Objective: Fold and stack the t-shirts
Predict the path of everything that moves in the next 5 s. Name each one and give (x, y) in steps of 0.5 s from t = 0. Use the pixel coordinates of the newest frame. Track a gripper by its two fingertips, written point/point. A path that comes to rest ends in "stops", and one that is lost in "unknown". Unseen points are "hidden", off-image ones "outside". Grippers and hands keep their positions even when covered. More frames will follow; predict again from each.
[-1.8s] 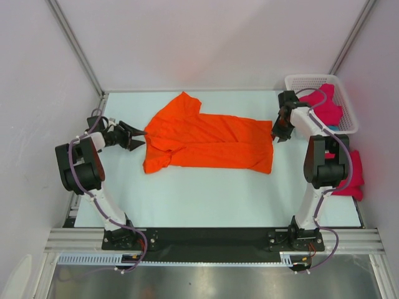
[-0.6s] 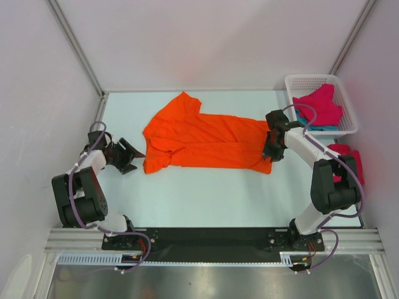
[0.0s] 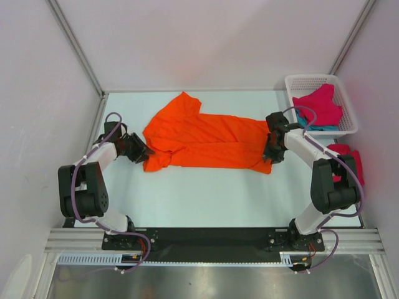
orange t-shirt: (203, 138) (203, 137) (202, 139) (202, 140) (201, 140) (201, 143) (204, 144) (203, 148) stops
robot's left gripper: (150, 157)/(154, 153) (149, 154)/(149, 154) (144, 167)/(144, 167) (143, 173)/(143, 173) (142, 171)/(142, 171) (136, 170)/(136, 170) (134, 172)/(134, 172) (132, 174)/(138, 169) (132, 172)/(144, 162) (164, 174)/(175, 168) (169, 175)/(179, 170)
robot's right gripper: (266, 161)/(271, 162) (266, 164)/(270, 165) (268, 168)/(274, 170) (268, 163)/(274, 166) (269, 169)/(269, 169) (274, 169)/(274, 169) (280, 172)/(280, 172) (279, 174)/(282, 175) (278, 169)/(282, 171) stops

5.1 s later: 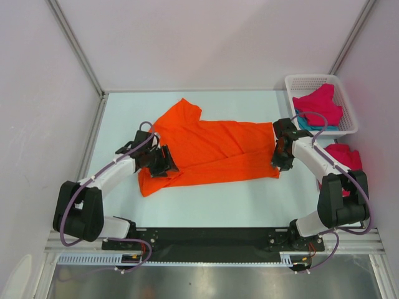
robot's left gripper: (167, 175)/(178, 170) (166, 178)/(176, 175) (171, 177)/(171, 177) (175, 147)/(175, 147) (162, 158)/(177, 156) (151, 170)/(166, 168) (152, 167)/(166, 166) (148, 158)/(161, 156) (143, 149)/(157, 147) (150, 173)/(164, 170) (151, 181)/(156, 180)

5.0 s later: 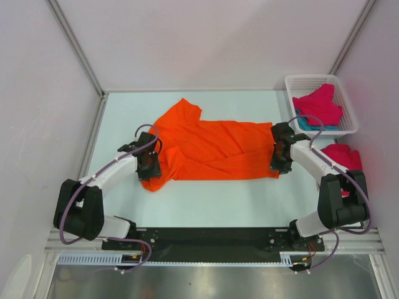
robot's left gripper: (149, 179)/(158, 177) (153, 182)/(153, 182) (144, 180)/(144, 180) (141, 177)/(141, 177) (138, 175)/(138, 175) (137, 175)/(137, 175) (137, 175)/(137, 175) (128, 172)/(144, 167) (135, 143)/(151, 138) (147, 124)/(160, 116) (152, 121)/(163, 112)
robot's right gripper: (275, 172)/(279, 173) (275, 172)/(279, 173) (275, 172)/(280, 173) (275, 173)/(280, 174) (277, 174)/(277, 174) (282, 175)/(282, 175) (284, 177)/(284, 177) (280, 171)/(284, 172) (272, 149)/(278, 151) (262, 139)/(272, 142) (262, 142)/(271, 144)

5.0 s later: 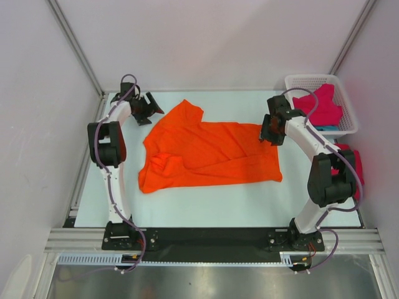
orange t-shirt: (205, 151) (205, 151) (206, 151) (206, 151) (206, 152) (207, 155) (209, 158) stops
robot's left gripper: (152, 122)/(163, 113) (160, 118)/(168, 111) (173, 117)/(179, 111) (179, 116)/(179, 116) (171, 113)/(171, 113) (171, 119)/(171, 119) (167, 142)/(167, 142) (157, 147)/(174, 142) (159, 132)/(175, 127) (158, 134)/(172, 129) (166, 137)/(167, 136)
robot's right gripper: (262, 141)/(271, 144) (261, 143)/(269, 146) (266, 131)/(275, 134) (264, 135)/(273, 138) (263, 138)/(271, 141) (264, 143)/(273, 146) (265, 144)/(274, 147) (263, 146)/(272, 149) (265, 147)/(275, 150) stops

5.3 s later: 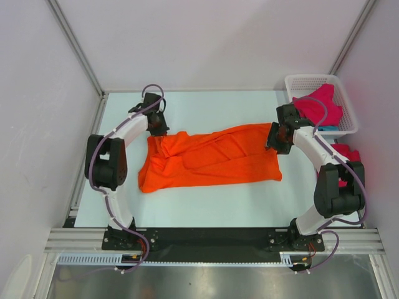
robot's left gripper: (165, 134)/(165, 134) (158, 136)/(158, 136) (163, 166)/(163, 166) (152, 179)/(168, 174) (160, 158)/(176, 154) (170, 167)/(184, 164) (166, 163)/(180, 161) (171, 166)/(185, 163) (174, 167)/(185, 165) (173, 164)/(184, 162) (179, 164)/(179, 164)

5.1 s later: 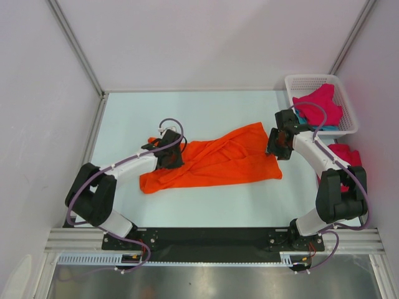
robot's left gripper: (179, 165)/(179, 165) (185, 178)/(185, 178) (183, 182)/(184, 182) (173, 185)/(186, 185) (169, 172)/(182, 171) (175, 167)/(177, 167) (175, 165)/(175, 165) (174, 183)/(176, 183) (157, 171)/(176, 167) (148, 164)/(166, 159) (159, 164)/(168, 161)
robot's right gripper: (268, 155)/(278, 158) (268, 155)/(277, 158) (267, 151)/(277, 154) (262, 133)/(271, 136) (257, 133)/(266, 135) (257, 140)/(267, 142) (258, 143)/(267, 145) stops

